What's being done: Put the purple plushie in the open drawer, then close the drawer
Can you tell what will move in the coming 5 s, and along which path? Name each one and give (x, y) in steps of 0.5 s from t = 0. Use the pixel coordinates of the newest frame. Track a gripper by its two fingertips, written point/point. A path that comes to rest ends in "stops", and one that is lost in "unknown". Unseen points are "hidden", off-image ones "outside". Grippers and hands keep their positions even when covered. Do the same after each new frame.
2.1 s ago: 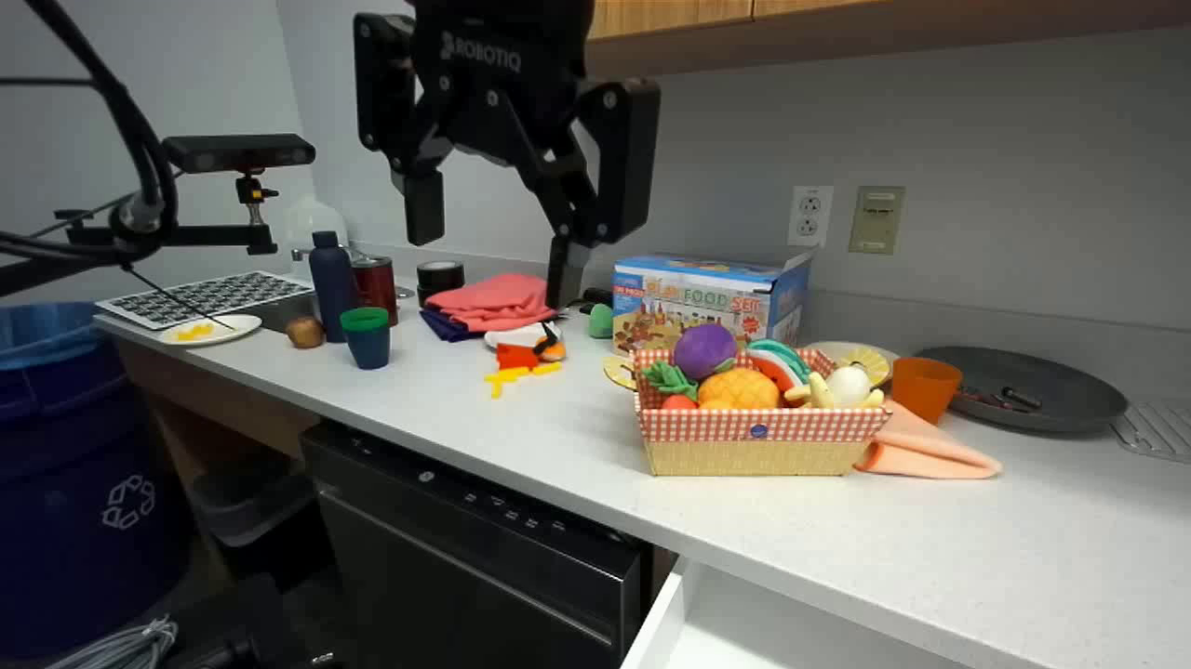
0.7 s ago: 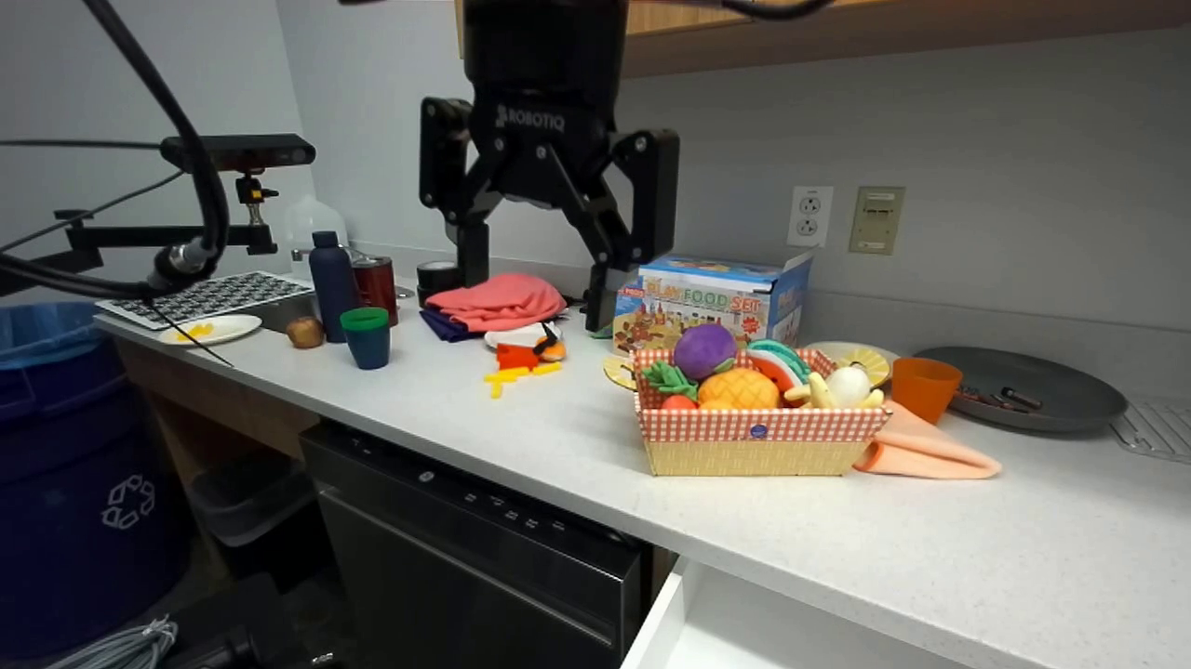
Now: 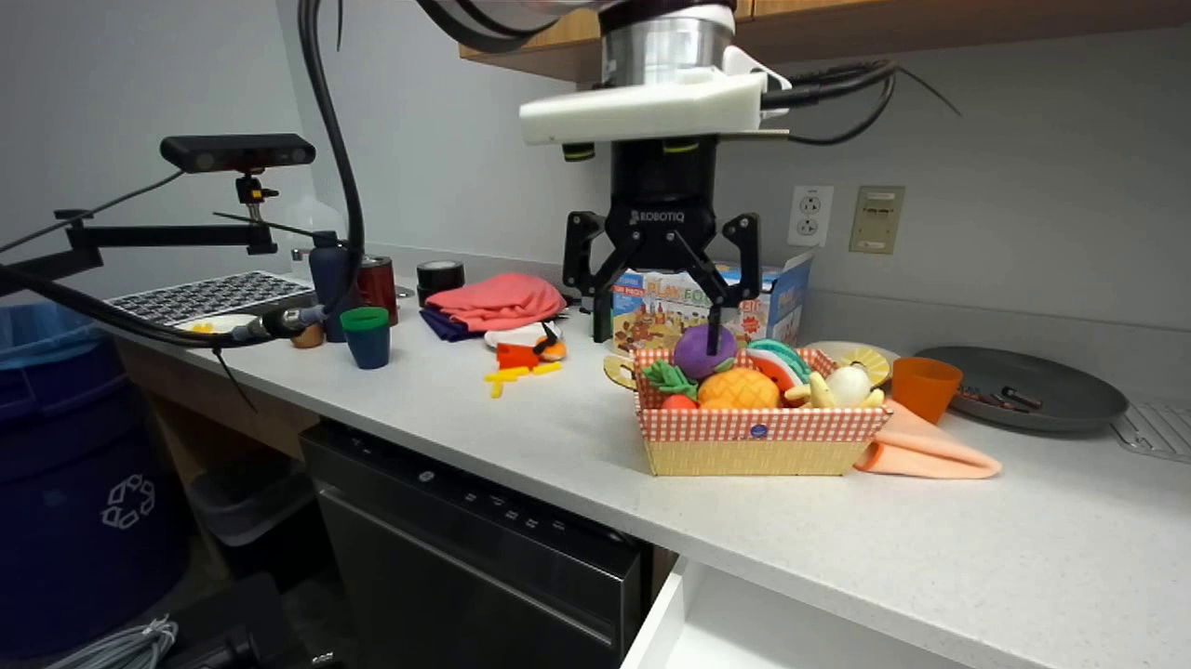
purple eggplant plushie: (705, 353) (705, 353) (705, 353) (705, 353) (705, 353) (705, 351) (703, 346) (728, 324) (762, 322) (802, 384) (836, 455)
gripper: (713, 353)/(609, 342) (723, 344)/(623, 338) (740, 351)/(645, 348) (731, 371)/(655, 372) (736, 346)/(670, 358) (731, 341)/(680, 353) (713, 336)/(691, 343) (746, 318)/(725, 325) (777, 306)/(747, 313) (825, 379)/(786, 380) (887, 472)/(843, 464)

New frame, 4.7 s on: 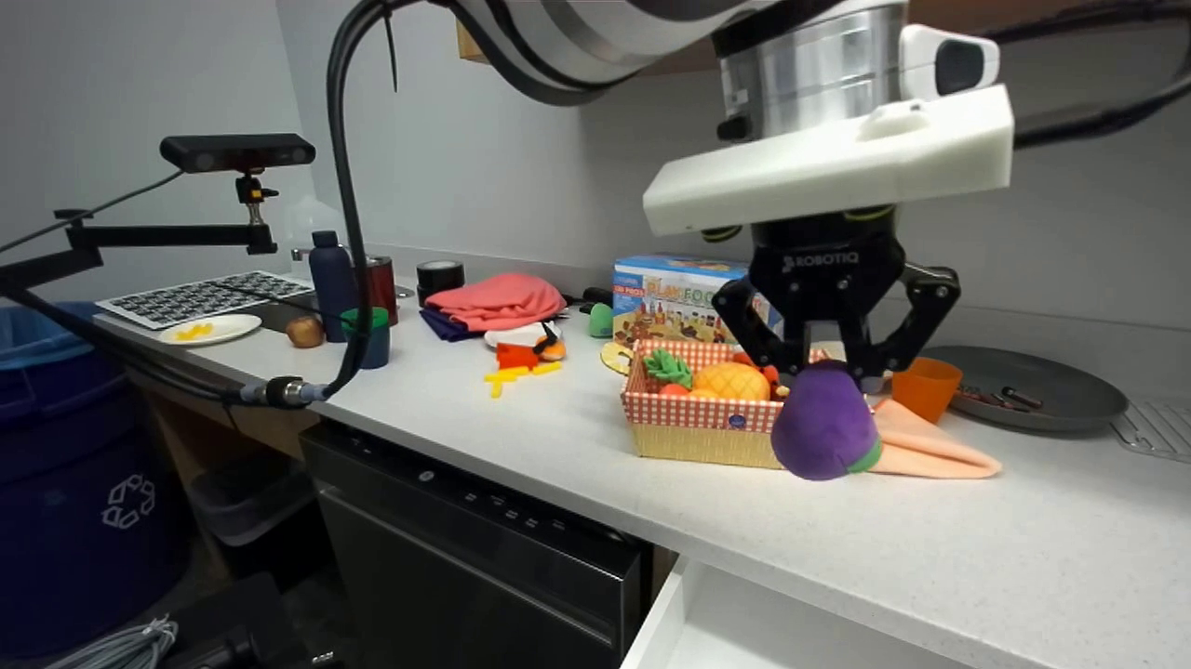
purple eggplant plushie: (824, 424) (846, 483) (867, 543) hidden hidden hidden hidden hidden hidden hidden hidden
gripper: (856, 421)/(814, 418) (892, 513)/(847, 501) (921, 551)/(842, 525) (956, 528)/(807, 486) (949, 507)/(804, 471) (949, 511)/(804, 474) (916, 591)/(781, 542) outside outside outside outside

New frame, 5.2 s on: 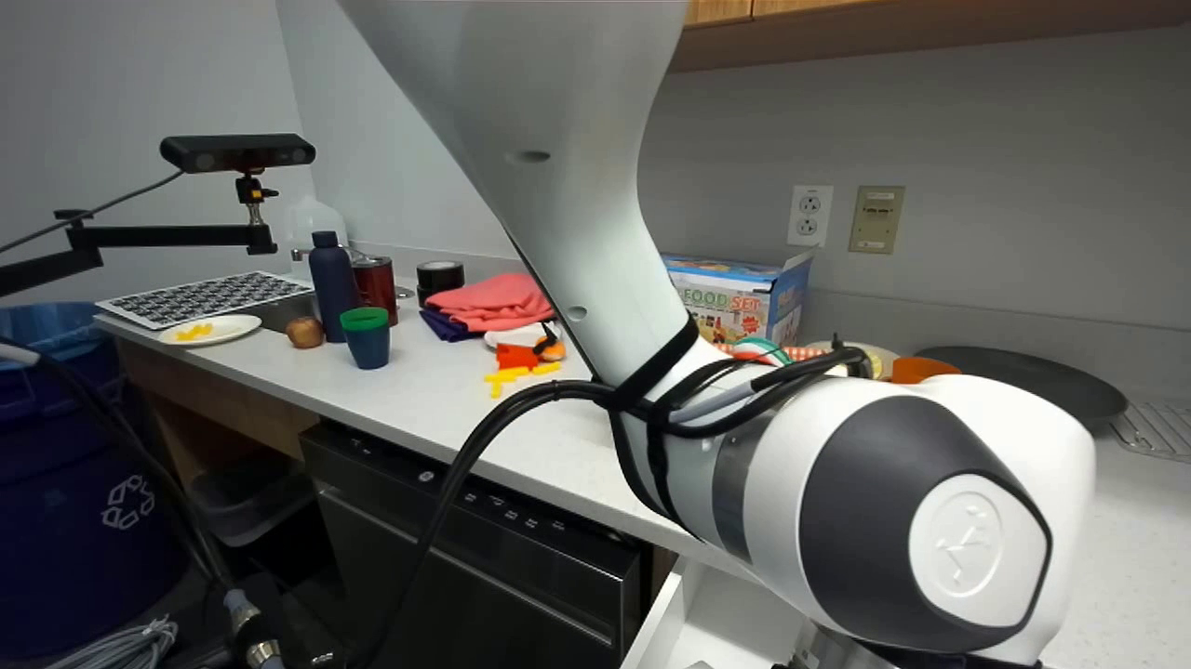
gripper: outside outside outside outside outside outside outside outside outside outside outside/(833, 667)

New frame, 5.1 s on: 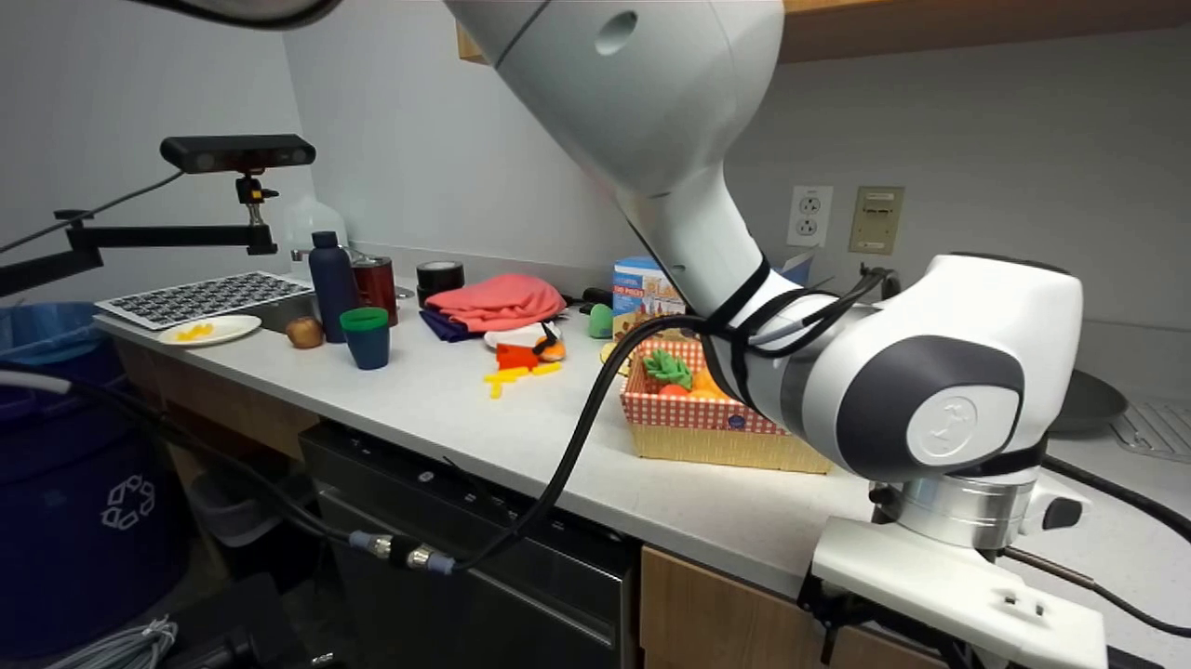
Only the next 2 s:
gripper: outside/(832, 663) (934, 640)/(806, 593) (864, 505)/(748, 485) (832, 489)/(716, 471) (830, 490)/(715, 471)

